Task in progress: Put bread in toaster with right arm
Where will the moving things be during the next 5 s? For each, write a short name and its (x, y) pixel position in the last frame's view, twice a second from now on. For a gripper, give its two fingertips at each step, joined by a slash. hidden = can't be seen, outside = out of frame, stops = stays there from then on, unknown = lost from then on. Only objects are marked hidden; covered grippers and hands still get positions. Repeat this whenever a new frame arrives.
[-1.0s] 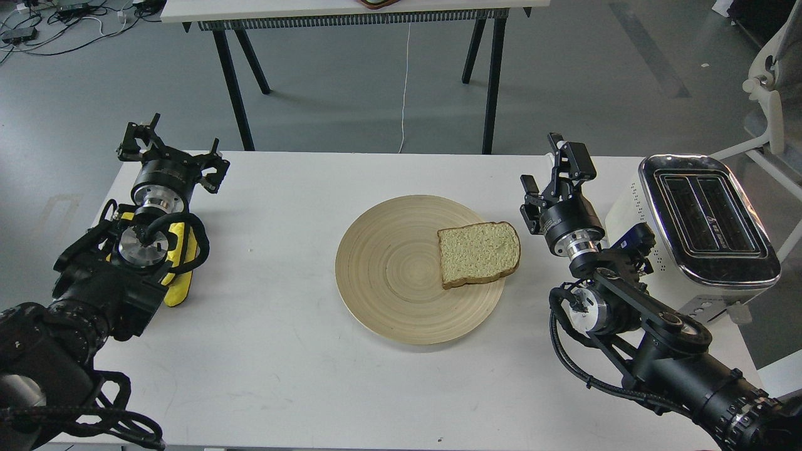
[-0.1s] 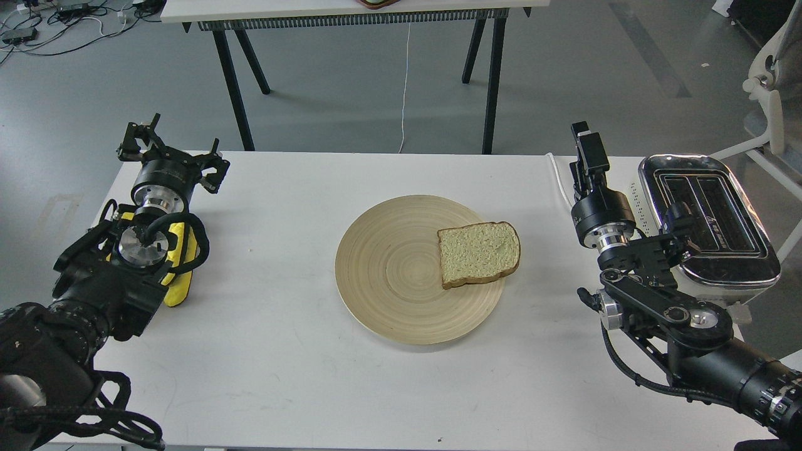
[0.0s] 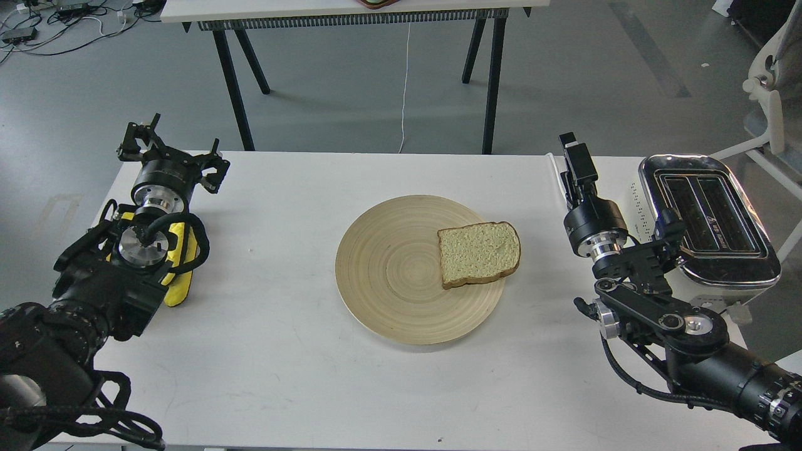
slice of bread: (477, 253) (477, 253) (477, 253) (478, 253) (483, 242) (541, 164) (712, 53) (724, 155) (735, 182) (750, 183) (751, 188)
robot's right gripper: (563, 144)/(565, 177) (556, 205)/(565, 235) (525, 230)/(532, 248) (513, 248)/(519, 259) (518, 247)/(518, 247) (558, 148)/(558, 148) outside outside (784, 179)/(784, 179) outside outside

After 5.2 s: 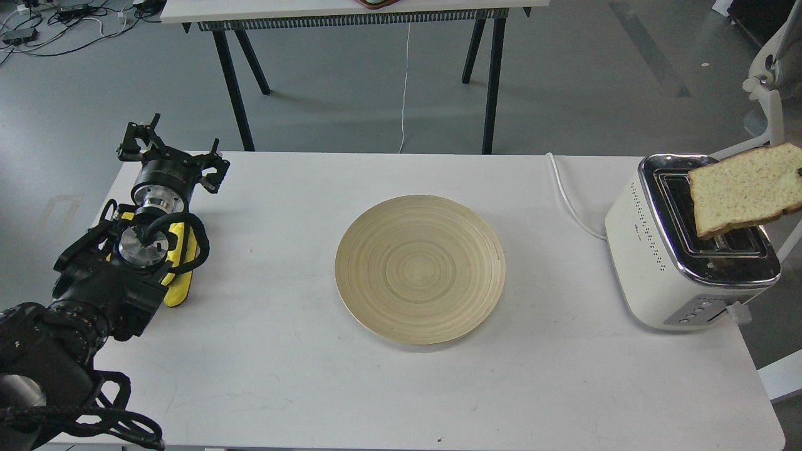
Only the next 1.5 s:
slice of bread: (748, 189) (719, 203) (699, 208) (699, 208)
robot's right gripper: outside (751, 181)/(771, 211) (736, 78)/(741, 114) (604, 79)/(573, 122)

